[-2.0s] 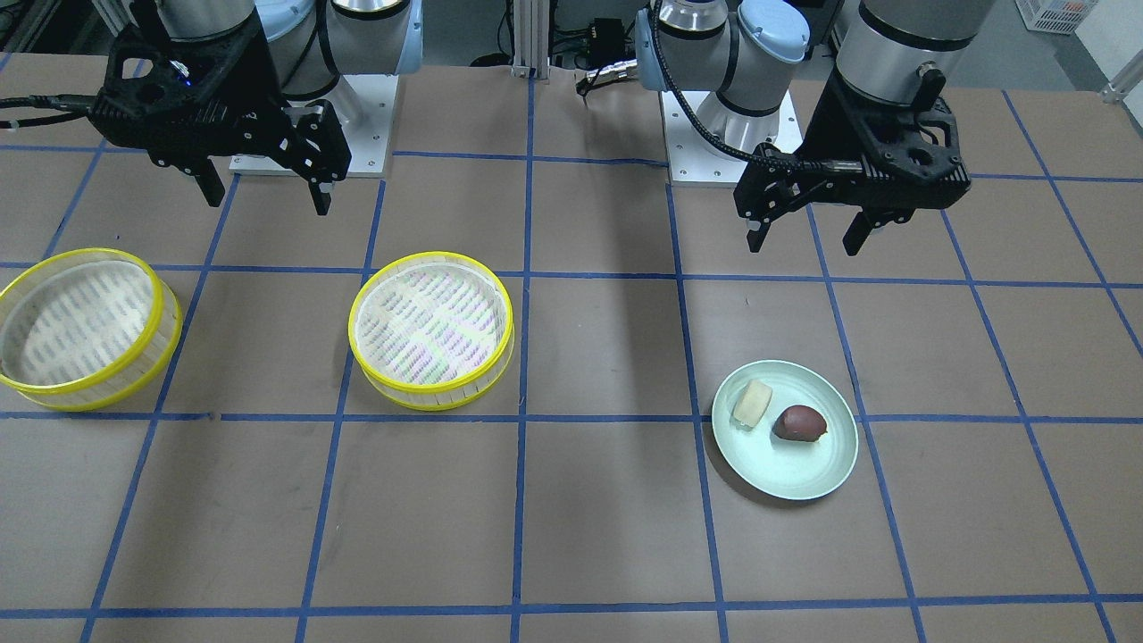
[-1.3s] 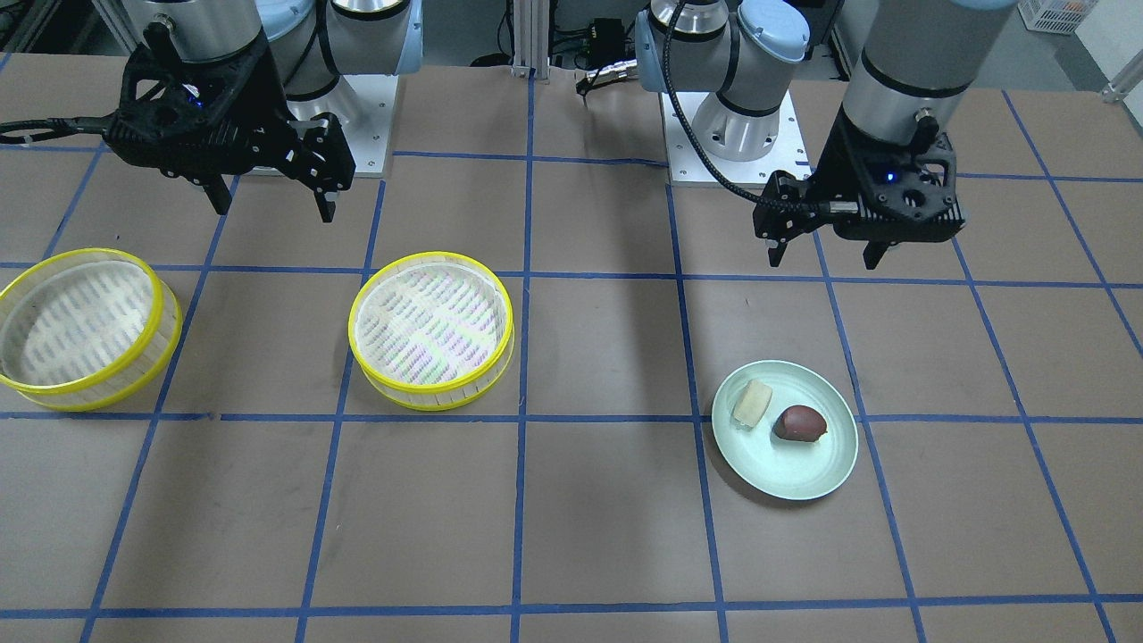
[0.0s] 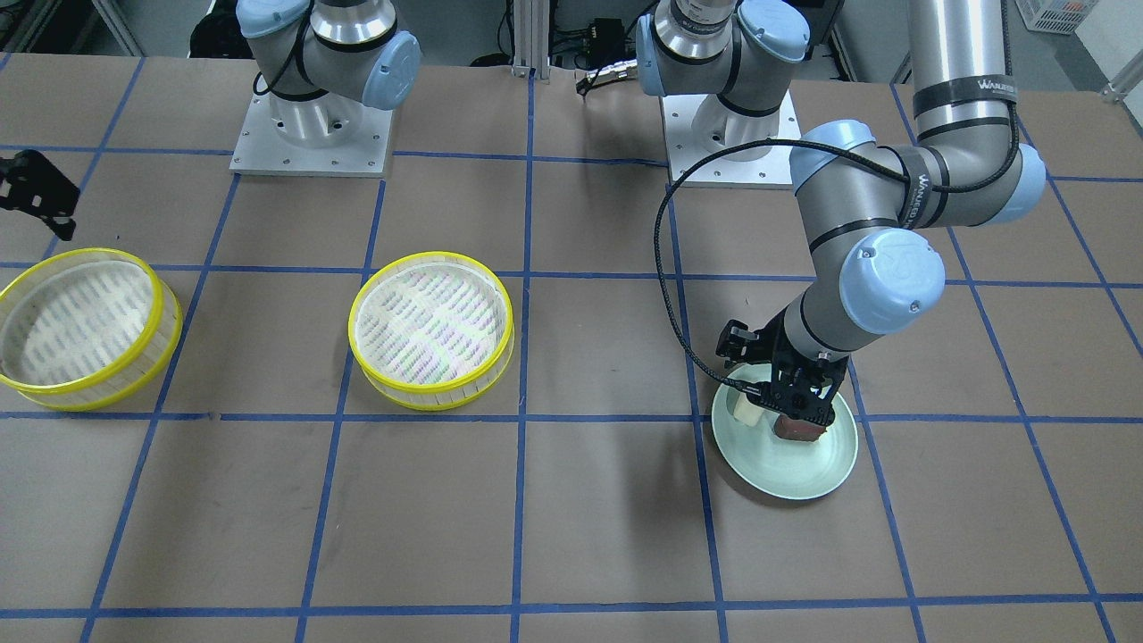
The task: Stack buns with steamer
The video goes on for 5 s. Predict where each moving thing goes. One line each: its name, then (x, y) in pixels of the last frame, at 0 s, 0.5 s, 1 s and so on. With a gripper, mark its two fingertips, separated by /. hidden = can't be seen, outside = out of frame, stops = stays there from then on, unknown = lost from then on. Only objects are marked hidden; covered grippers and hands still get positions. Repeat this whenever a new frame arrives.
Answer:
yellow-rimmed steamer basket: (86, 329) (86, 329) (86, 329) (86, 329) (74, 313) (92, 293) (139, 271) (188, 264) (227, 262) (252, 266) (264, 270)
white bun: (752, 404) (751, 404) (750, 405) (748, 405) (747, 400) (682, 368) (565, 319) (503, 315) (464, 318) (453, 330) (444, 330)
robot's left gripper: (774, 383)/(725, 366) (770, 397)/(724, 379) (763, 404)/(719, 386) (743, 403)/(728, 398) (742, 402)/(737, 400) (699, 370)/(694, 369) (562, 312)/(557, 312) (482, 289)/(477, 289) (476, 304)/(469, 303) (496, 312)/(448, 306) (503, 311)/(439, 305)
robot's right gripper: (69, 234)/outside outside outside (6, 328)/outside outside outside (57, 268)/(50, 268) (124, 252)/(117, 252) (136, 252)/(129, 252) (168, 255)/(161, 254) (188, 258)/(181, 257)

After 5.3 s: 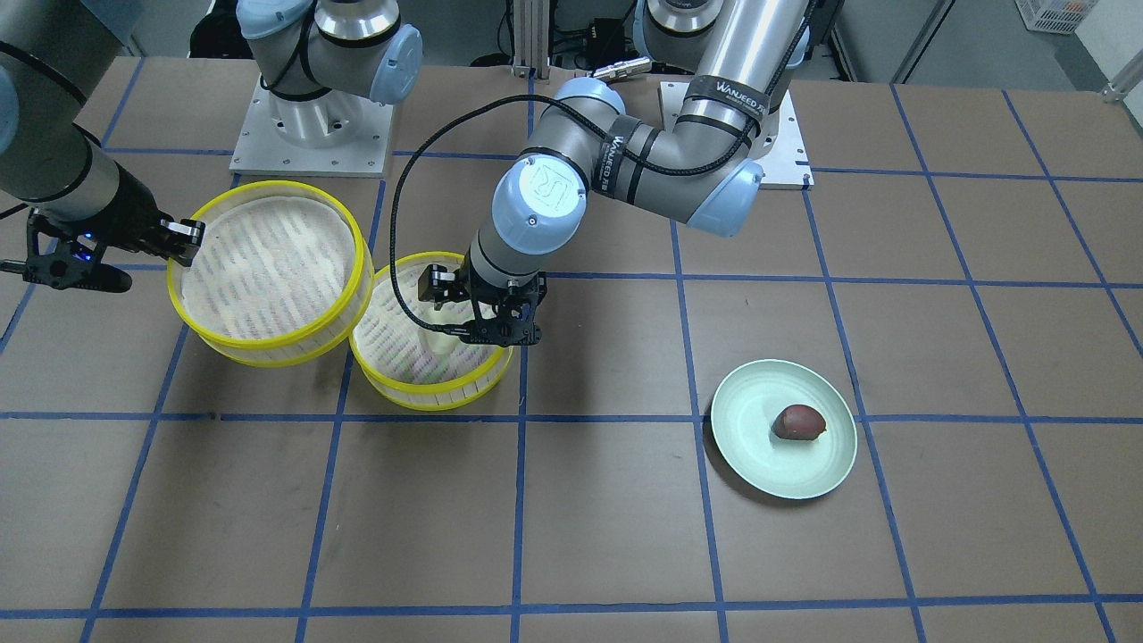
yellow-rimmed steamer basket: (271, 273) (318, 280) (355, 286) (392, 292) (425, 298) stops
brown bun: (798, 423) (798, 423) (798, 423) (798, 423) (798, 423) (798, 423) (798, 423) (793, 420) (771, 408) (750, 396) hidden
robot's left gripper: (499, 307)/(435, 304) (553, 336)/(486, 334) (753, 383)/(680, 381) (839, 404)/(768, 398) (828, 429)/(761, 419) (822, 432)/(760, 418) (829, 431)/(768, 419) (817, 430)/(766, 421) (801, 427)/(788, 425) (767, 403)/(753, 402) (618, 339)/(608, 338)
robot's right gripper: (192, 259)/(185, 258) (235, 265)/(229, 264) (311, 279)/(305, 278) (339, 284)/(333, 284) (347, 293)/(340, 293) (349, 296)/(343, 296) (351, 298)/(344, 298) (354, 300)/(338, 300) (358, 289)/(288, 288) (317, 247)/(223, 246) (303, 224)/(203, 222)

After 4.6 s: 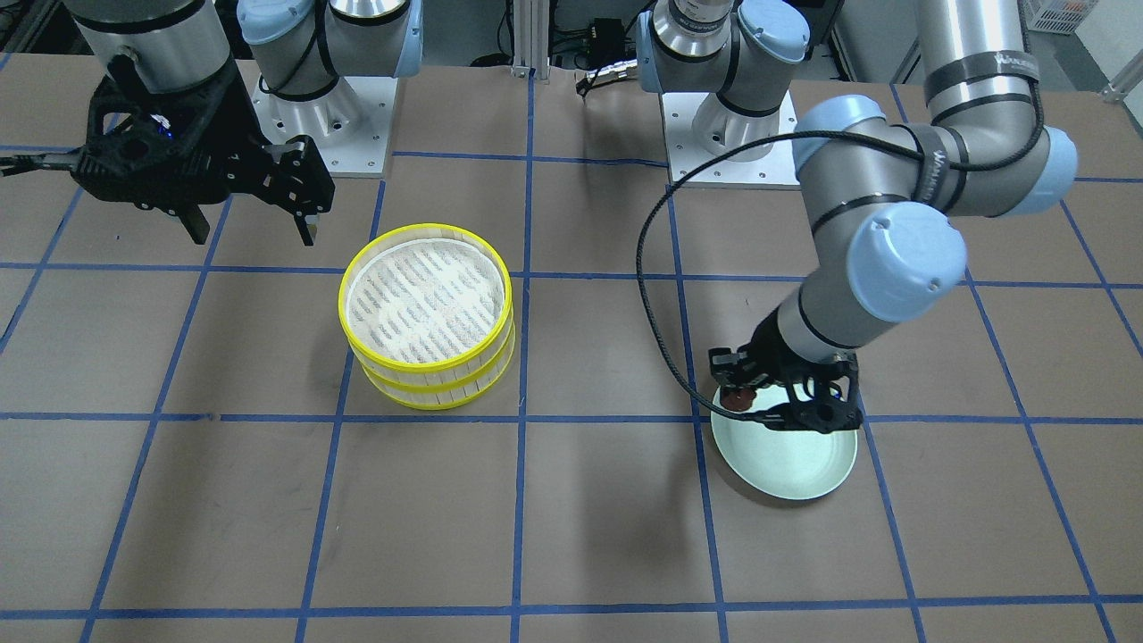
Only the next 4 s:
brown bun: (745, 393) hidden hidden hidden hidden (446, 293) stops
robot's left gripper: (741, 392)/(728, 392) (577, 318)/(567, 317) (501, 277)/(490, 276) (492, 274)/(466, 270) (508, 276)/(444, 271) (562, 295)/(489, 292) (720, 315)/(636, 317) (881, 281)/(789, 288) (895, 234)/(803, 240)

